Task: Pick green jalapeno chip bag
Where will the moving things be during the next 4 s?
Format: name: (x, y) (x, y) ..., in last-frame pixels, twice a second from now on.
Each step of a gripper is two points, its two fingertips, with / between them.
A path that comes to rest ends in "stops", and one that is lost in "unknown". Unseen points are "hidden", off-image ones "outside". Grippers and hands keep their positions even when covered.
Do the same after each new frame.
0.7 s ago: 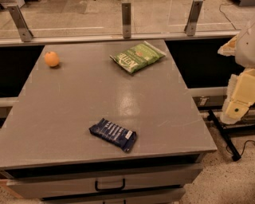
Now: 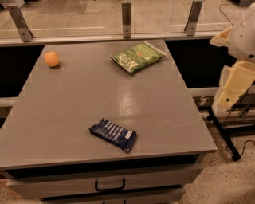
green jalapeno chip bag: (138, 57) (138, 57) (138, 57) (138, 57) (138, 57) (137, 57) (136, 56) (135, 51) (135, 42)
robot gripper: (218, 111)/(211, 42) (188, 81)/(187, 21) (166, 66)/(171, 16) (147, 57)/(159, 18) (141, 57)/(154, 24) (140, 61)/(152, 32) (140, 62)/(147, 42) (141, 53)/(145, 43) (143, 38)/(144, 32)

